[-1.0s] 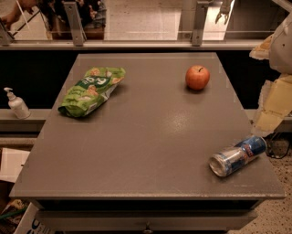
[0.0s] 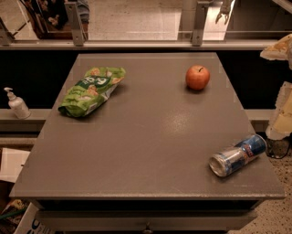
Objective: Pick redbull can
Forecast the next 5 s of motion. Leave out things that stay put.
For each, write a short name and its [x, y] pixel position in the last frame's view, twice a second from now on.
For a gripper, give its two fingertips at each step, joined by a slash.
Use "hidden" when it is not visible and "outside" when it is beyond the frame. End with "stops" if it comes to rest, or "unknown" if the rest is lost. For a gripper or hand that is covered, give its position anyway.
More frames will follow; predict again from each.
blue and silver Red Bull can: [238, 155] [238, 155] [238, 155] [238, 155] [238, 155] [238, 155] [237, 154] [235, 152] [234, 150] [228, 144] [218, 135]
robot gripper: [261, 55]/[271, 138] [252, 69]/[274, 150] [243, 83]/[277, 163] [235, 93]/[277, 171] [229, 96]/[271, 171] [222, 100]/[266, 172] [221, 117]/[252, 169] [223, 132]/[239, 164] [224, 135]/[237, 162] [219, 129]/[231, 156] [209, 121]/[220, 146]

